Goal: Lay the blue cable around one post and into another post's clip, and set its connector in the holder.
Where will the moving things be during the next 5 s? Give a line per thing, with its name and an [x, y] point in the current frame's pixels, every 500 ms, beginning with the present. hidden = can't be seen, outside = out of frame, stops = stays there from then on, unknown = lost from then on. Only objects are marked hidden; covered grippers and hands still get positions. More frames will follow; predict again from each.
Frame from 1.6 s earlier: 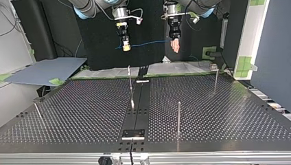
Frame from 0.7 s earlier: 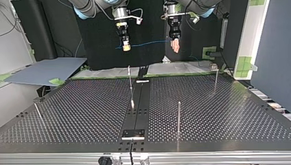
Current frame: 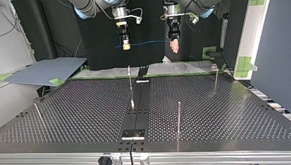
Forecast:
blue cable: [154, 41] [153, 40] [153, 38] [152, 39] [152, 46] [152, 59] [153, 72] [153, 83] [158, 93] [163, 102] [163, 110]
robot's left gripper: [174, 45] [174, 45] [173, 40] [173, 38] [176, 42] [180, 58] [186, 73] [192, 87] [205, 101] [214, 116] [220, 128]
robot's right gripper: [127, 46] [127, 44] [127, 44] [127, 44] [123, 51] [120, 65] [113, 78] [109, 88] [114, 95] [116, 101] [117, 106]

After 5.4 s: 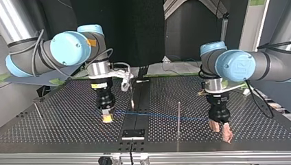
blue cable: [163, 116] [155, 117] [154, 117] [152, 115] [150, 110] [150, 105] [149, 99] [149, 91] [150, 88] [151, 88] [154, 91]
robot's left gripper: [220, 128] [203, 121] [198, 115] [195, 114] stops
robot's right gripper: [109, 114] [102, 121] [97, 113] [92, 103] [86, 90] [94, 75] [100, 59] [100, 44] [100, 35] stops

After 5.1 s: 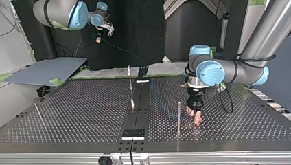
robot's left gripper: [194, 113] [194, 113] [193, 113] [193, 113] [193, 113] [193, 115] [188, 113] [190, 112] [186, 109] [187, 108] [187, 102]
robot's right gripper: [99, 39] [97, 48] [97, 50] [94, 56] [92, 61] [87, 69] stops

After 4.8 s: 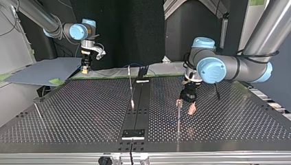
blue cable: [158, 97] [158, 96] [159, 96] [159, 96] [161, 95] [160, 97] [159, 97] [159, 96] [161, 94] stops
robot's left gripper: [185, 105] [187, 103] [189, 106] [188, 102] [189, 101] [206, 107] [205, 106] [200, 99] [196, 99] [187, 96] [185, 94]

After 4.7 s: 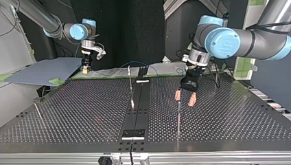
robot's left gripper: [185, 95] [185, 93] [186, 89] [206, 105] [197, 115] [197, 115] [197, 114] [196, 113] [196, 114] [197, 112] [198, 112]

